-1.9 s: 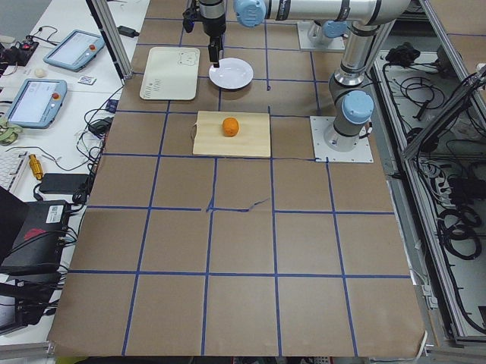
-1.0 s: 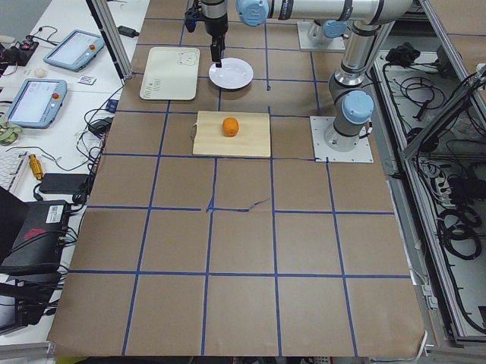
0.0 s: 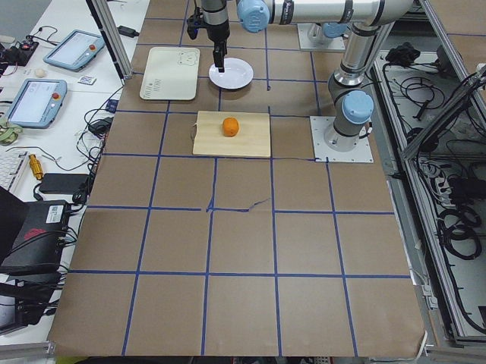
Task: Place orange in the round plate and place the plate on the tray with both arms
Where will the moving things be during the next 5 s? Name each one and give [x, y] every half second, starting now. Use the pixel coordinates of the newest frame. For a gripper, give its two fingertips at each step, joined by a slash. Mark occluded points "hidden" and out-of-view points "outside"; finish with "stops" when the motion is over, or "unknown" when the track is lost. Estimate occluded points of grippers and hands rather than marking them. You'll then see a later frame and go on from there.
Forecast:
orange: [230, 127] [230, 127] [230, 127] [230, 127] [230, 127] [230, 127] [230, 127] [228, 114] [226, 93] [223, 72] [223, 71]
right gripper: [221, 73]/[220, 66] [224, 81]/[223, 74] [227, 90]/[226, 83] [228, 106]/[226, 99] [228, 122]/[227, 114] [229, 134]/[228, 125] [230, 135]/[229, 126] [229, 122]/[228, 113] [227, 101]/[225, 92] [225, 79]/[223, 71] [219, 78]/[217, 70]

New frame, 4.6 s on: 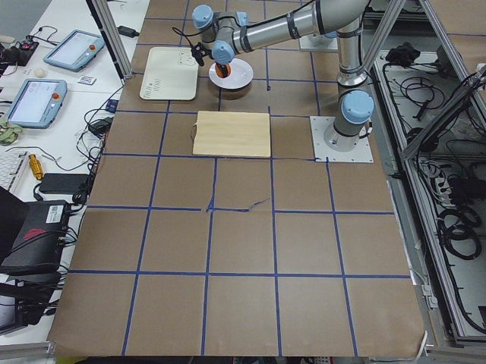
left gripper: outside outside outside outside outside [224, 50]/[224, 45] [229, 59]/[229, 54] [231, 66]/[231, 60] stops
right gripper: [225, 77]/[222, 68] [219, 78]/[217, 70] [212, 79]/[211, 72] [206, 80]/[205, 73] [200, 91]/[199, 83] [194, 101]/[193, 93] [201, 94]/[201, 86] [215, 81]/[215, 74] [221, 78]/[221, 72] [226, 78]/[225, 71] [230, 77]/[229, 71]

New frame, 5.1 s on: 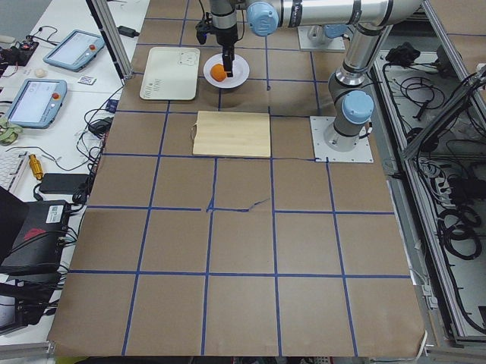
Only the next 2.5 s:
orange: [219, 72] [198, 69] [177, 66] [167, 65] stops
white round plate: [226, 71] [204, 68] [182, 66] [171, 66] stops
left gripper: [228, 62]/[228, 59] [208, 61]/[208, 58] [188, 60]/[189, 57] outside outside outside

